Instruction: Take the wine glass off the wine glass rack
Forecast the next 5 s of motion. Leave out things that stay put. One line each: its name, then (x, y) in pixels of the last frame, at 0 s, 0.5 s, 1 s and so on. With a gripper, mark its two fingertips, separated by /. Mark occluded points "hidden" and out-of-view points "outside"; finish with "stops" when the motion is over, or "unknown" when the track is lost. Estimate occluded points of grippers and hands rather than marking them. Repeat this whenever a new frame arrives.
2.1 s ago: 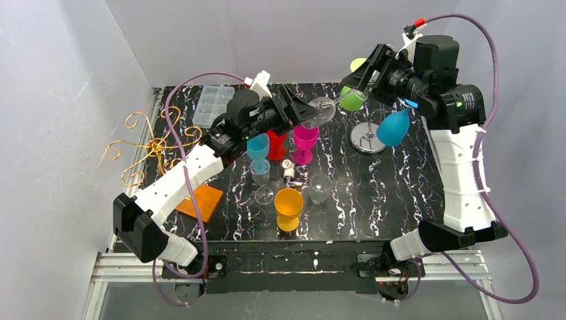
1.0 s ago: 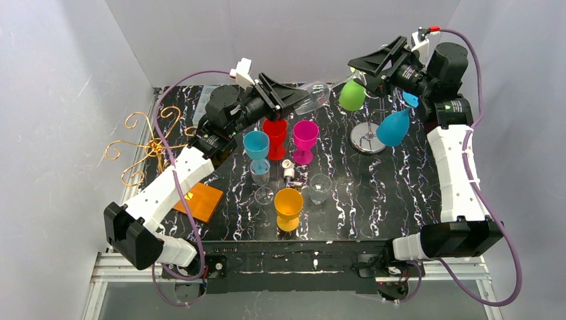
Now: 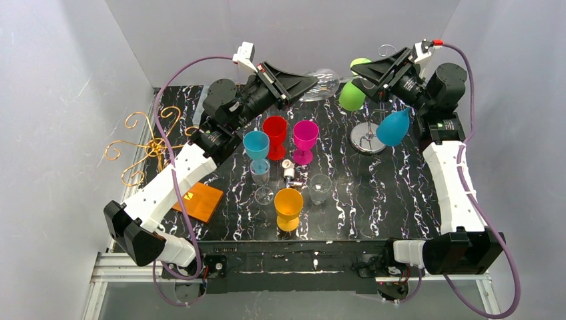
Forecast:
clear wine glass: (327, 85) (329, 88) (328, 92) (327, 108) (326, 154) (324, 201) (324, 210) (323, 215) stops
robot's left gripper: (317, 79)/(317, 78) (321, 83)/(321, 83) (321, 88)/(321, 88) (316, 102)/(316, 102) (322, 165)/(323, 165) (327, 206)/(328, 207) (324, 213)/(324, 214) (329, 218)/(330, 218) (329, 216)/(330, 217) (331, 210)/(336, 216) (330, 204)/(343, 219)
robot's right gripper: (352, 67)/(352, 80) (347, 76)/(352, 91) (351, 87)/(363, 101) (365, 94)/(385, 104) (369, 81)/(391, 93) (377, 72)/(401, 87) (384, 74)/(409, 88) (385, 76)/(411, 90) stops

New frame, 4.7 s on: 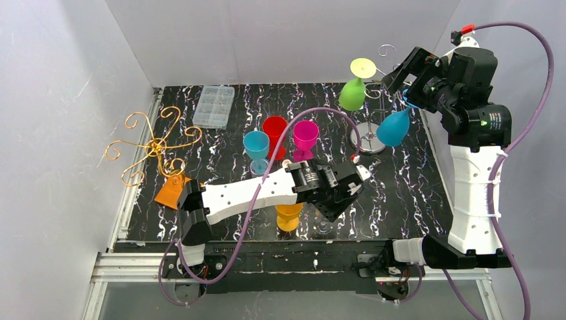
robot's left gripper: (331, 210)/(336, 216) (330, 204)/(343, 219) (328, 190)/(347, 211) (292, 157)/(315, 174) (285, 157)/(307, 172) (286, 154)/(307, 169) (287, 154)/(308, 168) (290, 154)/(311, 168) stops
robot's right gripper: (384, 78)/(411, 92) (385, 80)/(412, 94) (394, 84)/(424, 98) (403, 95)/(435, 108) (400, 97)/(431, 108) (406, 93)/(436, 106) (401, 89)/(428, 102) stops

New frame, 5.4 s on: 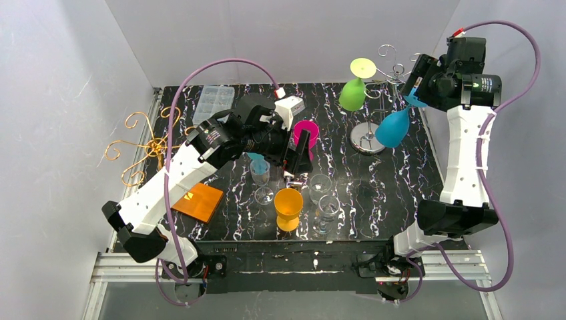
blue wine glass: (398, 120) (397, 119) (395, 117) (398, 113) (403, 111) (409, 115) (406, 119) (387, 121) (369, 121) (348, 98) (341, 78)
robot's left gripper: (291, 155)/(312, 168) (291, 155)/(312, 168) (291, 155)/(312, 168) (292, 154)/(313, 167) (292, 155)/(313, 168) (292, 155)/(313, 168) (300, 150)/(321, 161) (314, 142)/(335, 143) (315, 126)/(335, 122) (311, 103)/(324, 98) (322, 88)/(327, 85)
robot's right gripper: (402, 91)/(427, 102) (400, 91)/(424, 101) (401, 86)/(425, 97) (407, 80)/(431, 93) (410, 83)/(435, 96) (415, 86)/(440, 99) (424, 94)/(451, 108) (407, 103)/(431, 118) (382, 79)/(396, 95) (374, 59)/(380, 77) (371, 51)/(372, 70)

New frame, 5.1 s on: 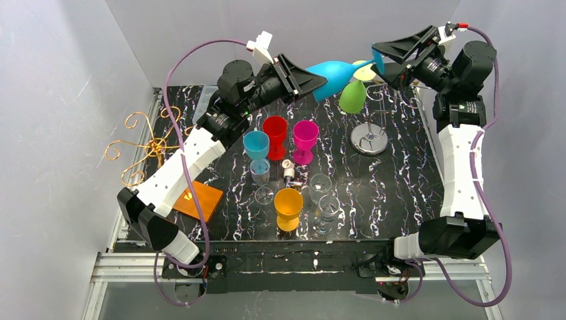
blue wine glass: (341, 76) (342, 80) (338, 104) (332, 132) (329, 149) (331, 149) (330, 151) (330, 153) (330, 155) (336, 157) (339, 158)
robot's left gripper: (325, 81)/(326, 80) (332, 77)/(332, 77) (330, 98)/(330, 98) (335, 138)/(335, 138) (337, 150)/(337, 150) (340, 150)/(340, 150) (340, 155)/(340, 155) (338, 156)/(338, 156) (337, 157)/(339, 158) (335, 154)/(344, 160) (336, 148)/(352, 159)
robot's right gripper: (374, 46)/(372, 65) (371, 55)/(373, 76) (383, 77)/(400, 93) (396, 85)/(419, 101) (401, 85)/(425, 101) stops

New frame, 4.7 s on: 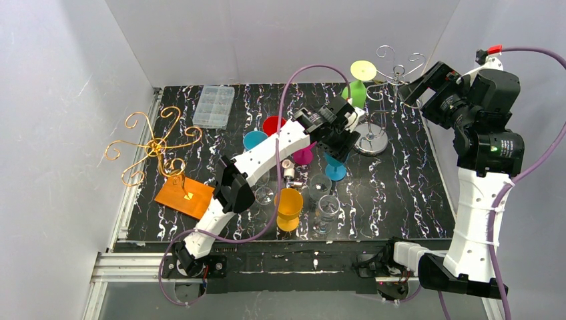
robot's left gripper: (335, 153)/(345, 161) (336, 147)/(352, 158) (324, 125)/(347, 140) (290, 123)/(315, 135) (277, 120)/(302, 131) stops
robot's right gripper: (401, 88)/(426, 104) (400, 85)/(424, 101) (392, 73)/(416, 87) (355, 70)/(384, 78) (350, 75)/(380, 79) (351, 75)/(381, 78) (348, 75)/(377, 77) (349, 72)/(379, 74) (351, 68)/(377, 70) (354, 65)/(379, 67) (352, 62)/(378, 65)

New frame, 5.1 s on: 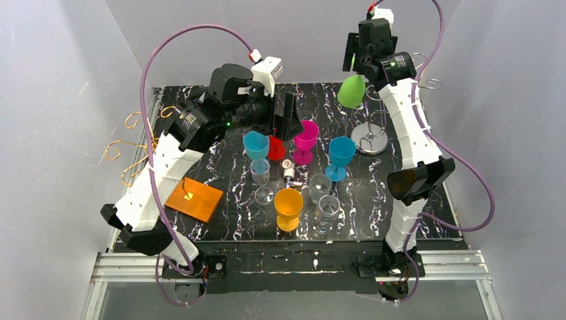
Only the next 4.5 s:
green wine glass: (356, 82) (352, 80) (354, 82) (357, 84) (349, 87) (335, 86) (330, 77) (326, 71) (322, 69) (321, 70)
robot's left gripper: (279, 117)/(303, 128) (278, 116)/(303, 128) (279, 115)/(304, 126) (281, 116)/(305, 127) (283, 117)/(308, 127) (281, 115)/(307, 121) (277, 101)/(301, 102) (276, 89)/(295, 87) (283, 80)/(297, 75) (295, 72)/(301, 66)
robot's right gripper: (352, 62)/(378, 65) (350, 58)/(376, 62) (355, 55)/(380, 59) (366, 56)/(392, 61) (360, 63)/(386, 69) (351, 64)/(376, 71) (343, 59)/(365, 68) (352, 46)/(370, 58) (356, 44)/(363, 60) (355, 43)/(358, 60)

